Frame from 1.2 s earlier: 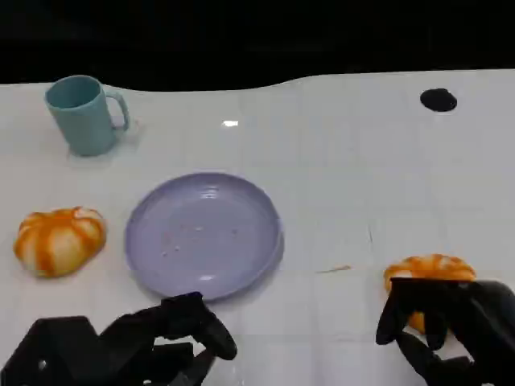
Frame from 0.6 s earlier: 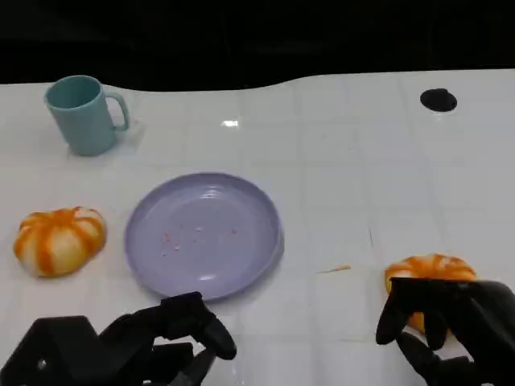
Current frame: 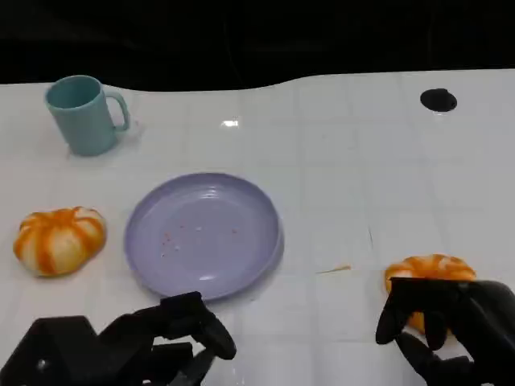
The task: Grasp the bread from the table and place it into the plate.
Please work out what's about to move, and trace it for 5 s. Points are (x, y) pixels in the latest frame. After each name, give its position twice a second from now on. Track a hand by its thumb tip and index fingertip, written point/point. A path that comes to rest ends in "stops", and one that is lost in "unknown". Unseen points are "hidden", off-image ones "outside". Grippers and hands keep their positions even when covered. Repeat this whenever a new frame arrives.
orange-striped bread roll: (430, 294) (430, 294) (430, 294) (430, 294) (430, 294) (425, 288) (418, 279) (409, 264) (399, 250) (333, 230) (260, 212)
left robot hand: (211, 352)/(231, 355) (210, 352)/(230, 355) (210, 351)/(230, 355) (210, 351)/(231, 355) (213, 351)/(234, 355) (215, 351)/(236, 355) (215, 351)/(237, 355) (217, 351)/(238, 355) (218, 351)/(239, 355) (224, 353)/(245, 357) (233, 354)/(254, 358)
right robot hand: (398, 335)/(381, 340) (401, 338)/(371, 309) (406, 343)/(380, 269) (415, 354)/(395, 253) (419, 345)/(403, 255) (410, 332)/(398, 263) (398, 316)/(390, 264) (387, 296)/(378, 254) (375, 277)/(367, 244) (314, 258)/(300, 228) (245, 243)/(223, 213)

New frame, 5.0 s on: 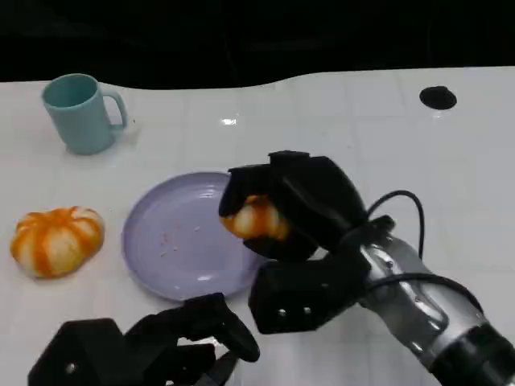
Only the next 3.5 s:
orange-striped bread roll: (260, 212) (248, 223) (235, 235) (225, 244) stops
left robot hand: (233, 354)/(254, 358) (237, 355)/(258, 359) (241, 356)/(262, 360) (244, 357)/(265, 361) (240, 355)/(261, 359) (236, 353)/(256, 357) (231, 353)/(252, 356) (224, 351)/(245, 354)
right robot hand: (245, 243)/(223, 213) (233, 249)/(204, 203) (220, 256)/(185, 193) (216, 264)/(175, 184) (251, 281)/(211, 194) (326, 309)/(289, 255) (381, 313)/(360, 320) (404, 339)/(385, 347)

